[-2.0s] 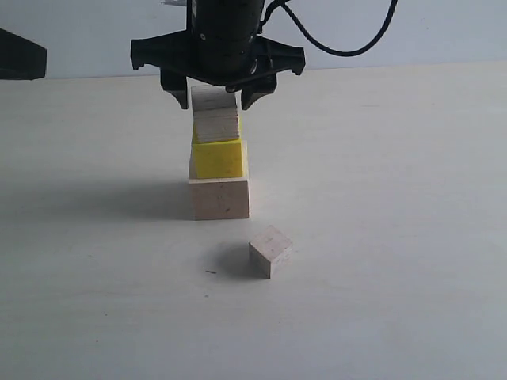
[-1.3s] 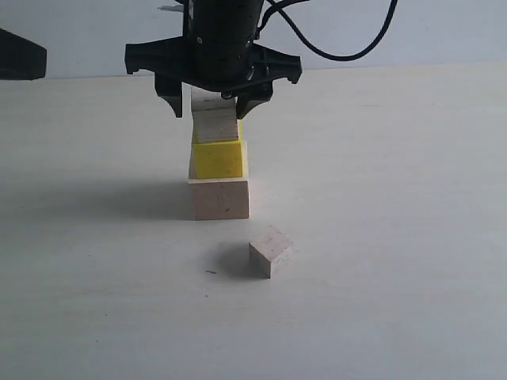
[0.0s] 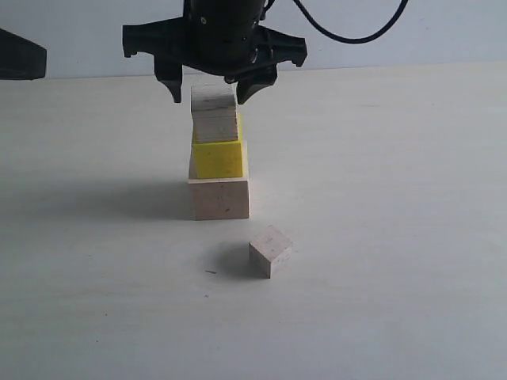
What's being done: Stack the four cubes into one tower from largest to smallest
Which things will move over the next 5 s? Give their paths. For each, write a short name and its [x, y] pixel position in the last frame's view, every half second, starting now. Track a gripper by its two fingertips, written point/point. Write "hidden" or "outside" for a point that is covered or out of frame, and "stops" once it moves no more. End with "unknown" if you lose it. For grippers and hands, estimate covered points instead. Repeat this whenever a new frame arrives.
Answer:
smallest wooden cube: [270, 251] [270, 251] [270, 251] [270, 251] [270, 251] [270, 251] [270, 251] [270, 251] [270, 251] [293, 231] [282, 162]
robot's left gripper: [48, 64]/[49, 64] [48, 65]/[49, 65] [45, 71]/[45, 71] [56, 141]/[56, 141] [60, 178]/[61, 179] [60, 180]/[61, 180] [60, 180]/[61, 180] [60, 180]/[61, 180] [60, 180]/[61, 180] [61, 186]/[62, 186] [65, 183]/[65, 183]
robot's right gripper: [179, 96]/[239, 99] [216, 64]/[273, 54] [291, 54]/[292, 54] [353, 218]/[354, 218] [269, 239]/[307, 209] [256, 251]/[290, 217] [262, 256]/[296, 221] [257, 263]/[291, 228] [259, 270]/[290, 239] [272, 258]/[299, 237] [286, 143]/[324, 128]

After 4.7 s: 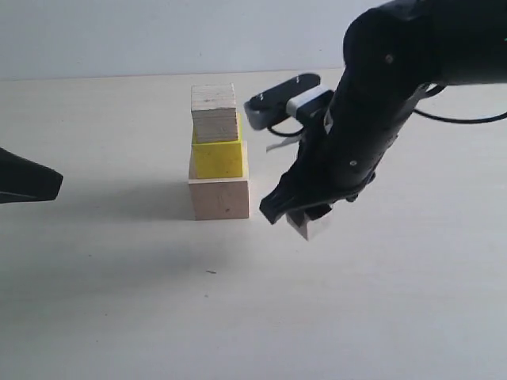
smallest wooden cube: [309, 215] [263, 126] [224, 51] [211, 35] [208, 29] [215, 78] [205, 64] [208, 69] [214, 80] [215, 84] [215, 85]
robot's left gripper: [61, 187]/[62, 187] [65, 176]/[66, 177] [67, 166]/[68, 167] [69, 165]/[69, 166] [65, 161]/[65, 161] stops
robot's right gripper: [293, 223]/[324, 203] [264, 73]/[310, 70] [186, 52]/[233, 53] [163, 16]/[210, 19] [185, 9]/[234, 11] [191, 80]/[234, 79] [186, 65]/[230, 65] [185, 52]/[229, 55] [192, 70]/[235, 72] [192, 71]/[235, 73] [192, 75]/[234, 76]

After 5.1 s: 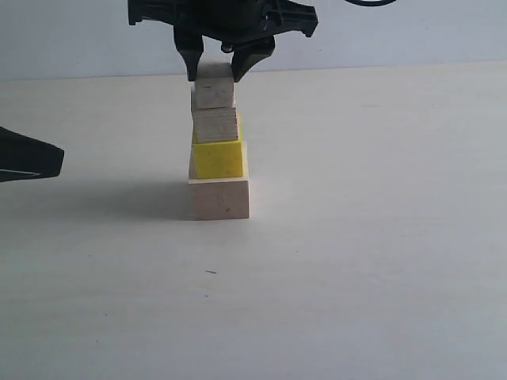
robot's right gripper: [192, 75]/[234, 76] [191, 69]/[234, 71] [191, 72]/[233, 74] [192, 73]/[234, 75] [176, 71]/[247, 75] [161, 77]/[234, 86] [160, 78]/[233, 87] [159, 79]/[233, 87] [155, 80]/[229, 89] [158, 73]/[233, 80] outside

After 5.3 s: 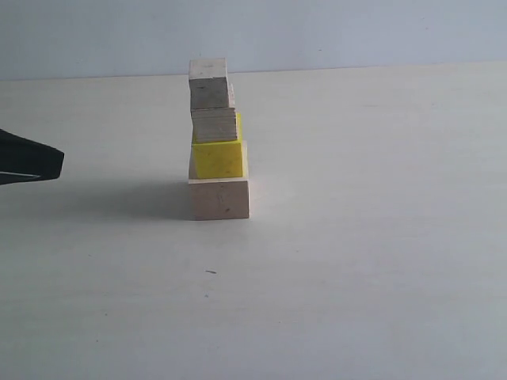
robot's left gripper: [65, 165]/[65, 165] [29, 189]/[29, 189] outside outside outside outside outside outside stops
robot's right gripper: outside [368, 77]/[369, 77] [406, 148]/[406, 148] [405, 147]/[405, 147] [404, 146]/[405, 146] [404, 146]/[405, 146] [404, 146]/[405, 146] [404, 146]/[405, 146] [404, 146]/[405, 146] [408, 142]/[409, 142] outside

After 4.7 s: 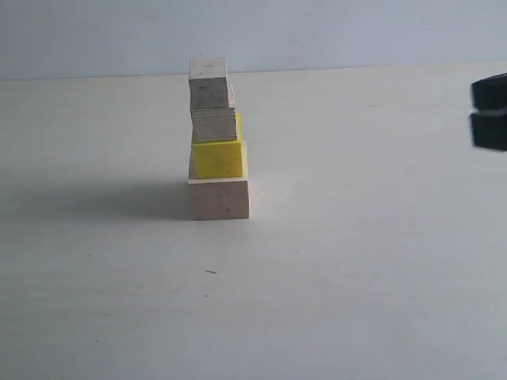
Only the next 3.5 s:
robot's right gripper: [470, 96]/[470, 96] outside outside outside outside stops

